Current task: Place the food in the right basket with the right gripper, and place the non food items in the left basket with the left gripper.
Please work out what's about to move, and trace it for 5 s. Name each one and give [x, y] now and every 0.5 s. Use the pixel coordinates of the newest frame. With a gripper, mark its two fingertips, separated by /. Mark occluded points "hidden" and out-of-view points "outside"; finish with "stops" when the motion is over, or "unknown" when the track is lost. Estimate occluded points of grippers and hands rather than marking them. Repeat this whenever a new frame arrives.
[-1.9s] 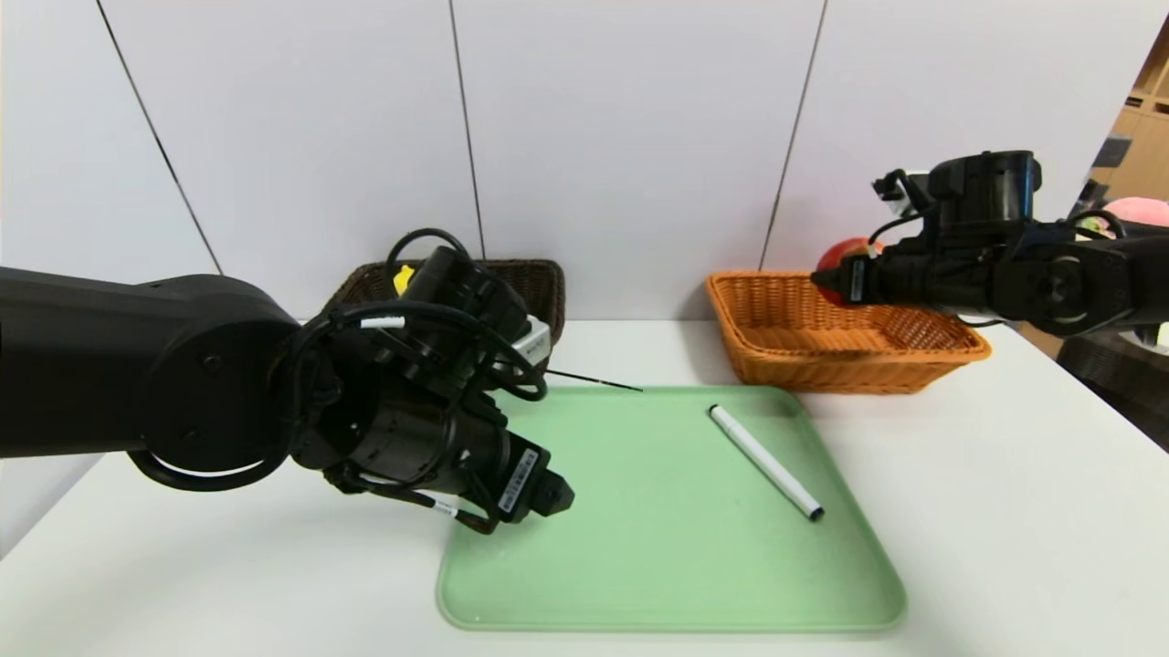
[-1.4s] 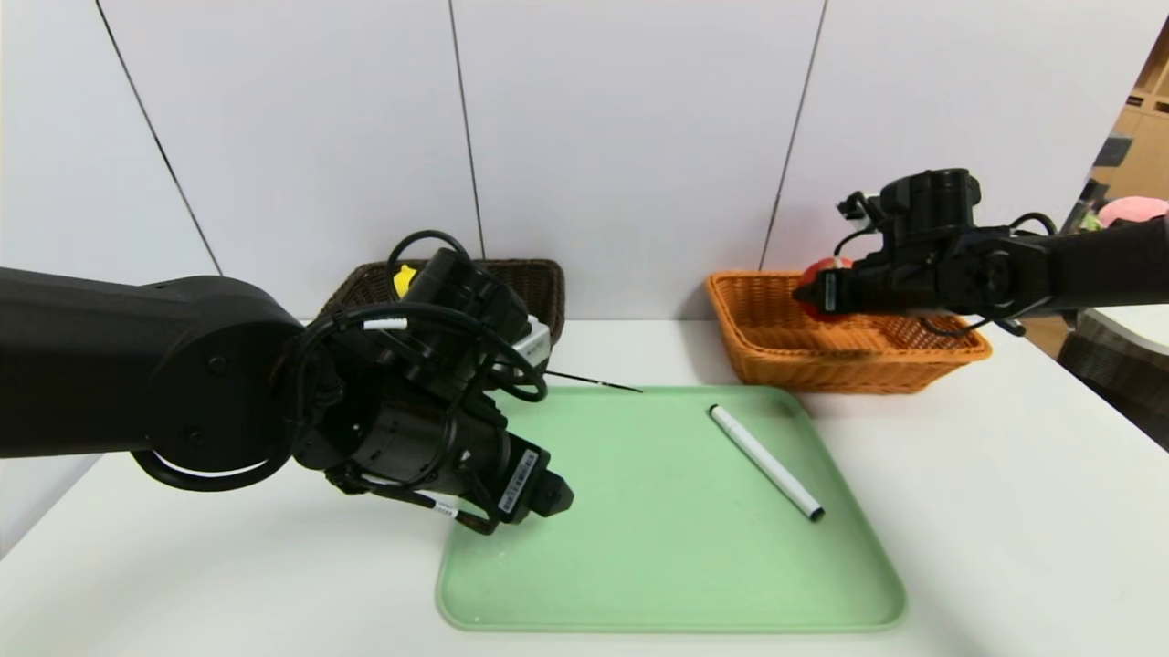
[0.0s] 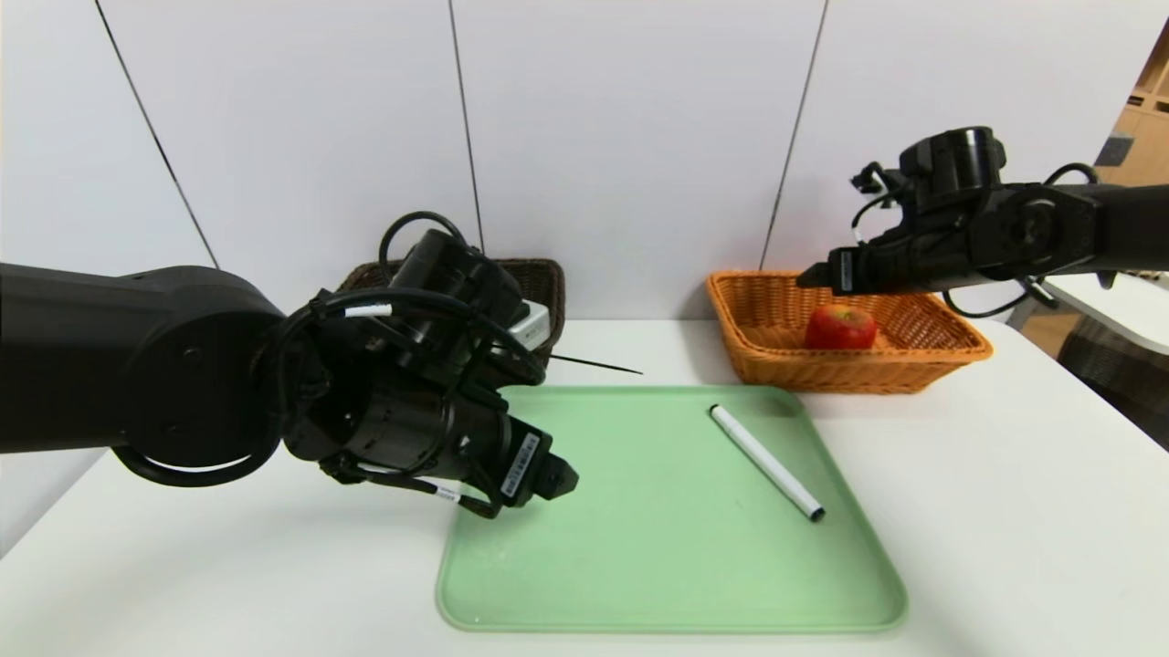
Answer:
robot's left gripper: [488, 431]/[573, 474] [502, 414]/[589, 457] [552, 422]/[641, 473] [587, 423]/[675, 471] [622, 422]/[713, 471] [649, 382]/[742, 430] [667, 393]/[761, 441] [655, 431]/[746, 469] [675, 434]/[772, 457] [710, 436]/[811, 458] [718, 441]/[815, 469]
robot's right gripper: [810, 282]/[881, 278] [851, 262]/[932, 262] [905, 302]/[996, 301] [949, 409]/[1044, 400] [956, 456]/[1051, 441] [958, 461]/[1053, 446] [955, 473]/[1051, 457] [957, 483]/[1052, 467] [960, 492]/[1056, 475] [958, 499]/[1053, 481] [957, 506]/[1052, 488]

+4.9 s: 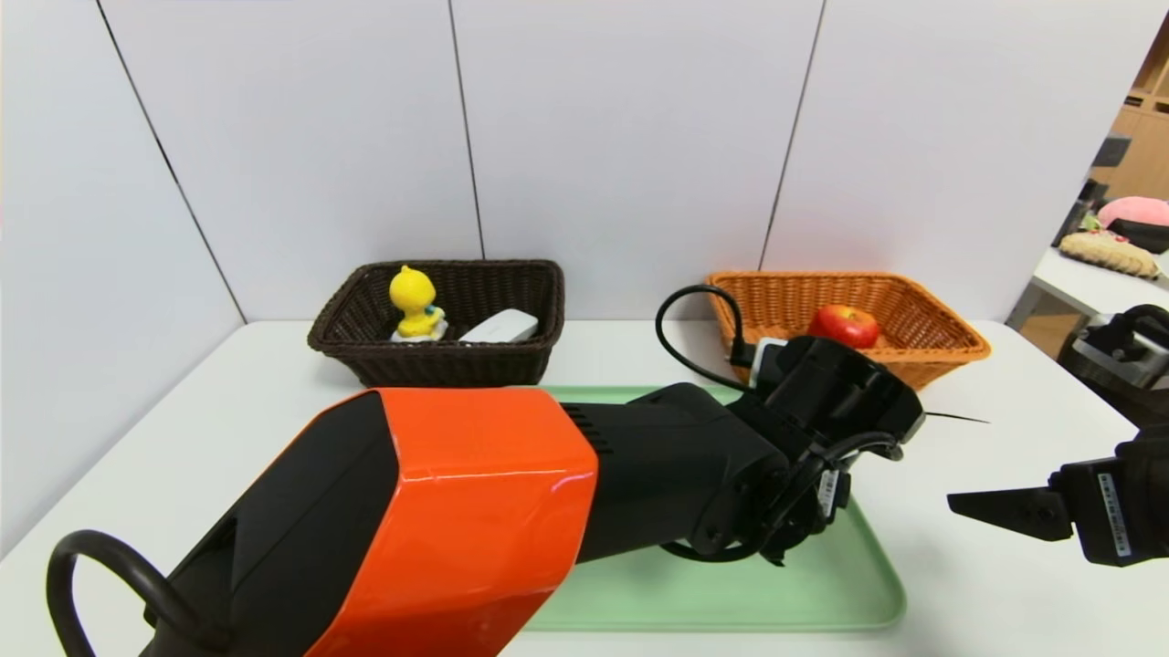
white marker pen: hidden [765, 462] [765, 462] [765, 462] [765, 462] hidden hidden hidden [517, 259] [468, 237] [499, 270]
robot's left gripper: [718, 441]/[816, 469] [713, 440]/[806, 471] [714, 440]/[806, 473] [709, 438]/[799, 474] [710, 441]/[795, 477] [736, 455]/[766, 468] [744, 458]/[752, 461] [674, 371]/[682, 373] [499, 241]/[507, 243] [449, 229]/[455, 233] [501, 279]/[504, 284]
robot's right gripper: [957, 505]/[1052, 487] [957, 509]/[1052, 490] [956, 508]/[1051, 490] [954, 507]/[1049, 489] [953, 504]/[1048, 486] [954, 501]/[1048, 483] [954, 497]/[1048, 479] [954, 494]/[1049, 477] [951, 490]/[1045, 471] [941, 475]/[1033, 457] [935, 476]/[1027, 458]

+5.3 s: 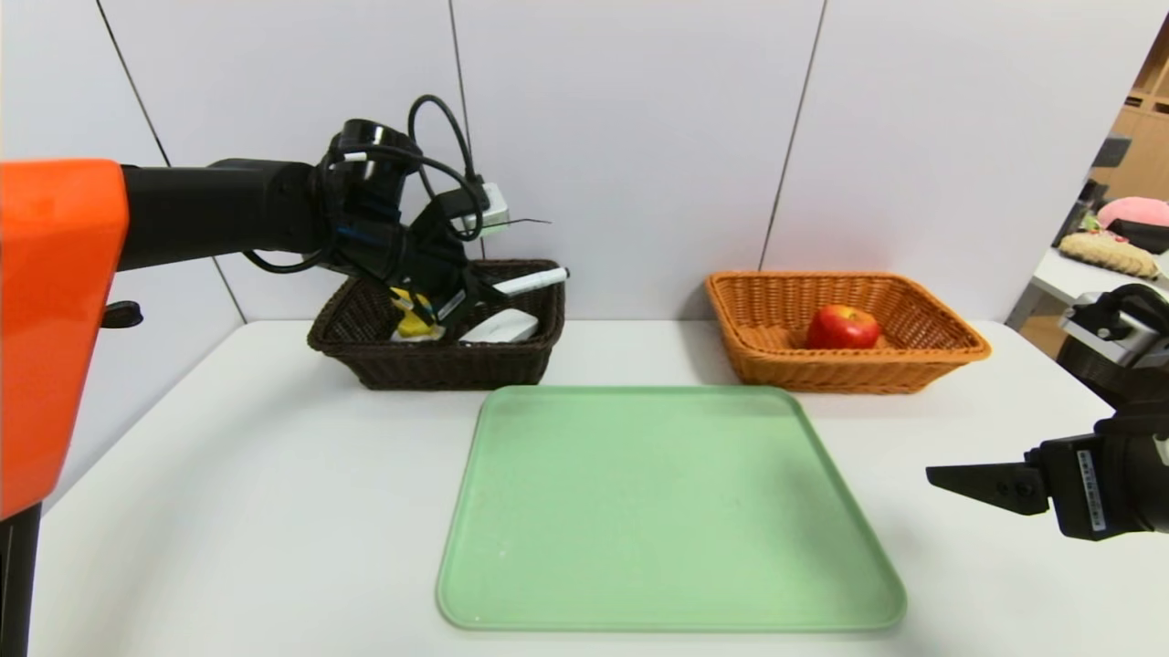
white marker pen: [504, 288] [477, 300] hidden hidden hidden hidden hidden hidden hidden hidden hidden
robot's left gripper: [500, 289]/[503, 294] [474, 300]/[476, 304] [464, 290]/[478, 318] [436, 252]/[470, 290] [295, 261]/[370, 286] [67, 351]/[198, 364] outside/[63, 569] outside outside outside outside
robot's right gripper: [936, 479]/[1027, 460] [933, 480]/[1024, 461] [933, 485]/[1024, 466] [940, 478]/[1031, 459] [1010, 436]/[1108, 416] outside outside outside outside outside outside

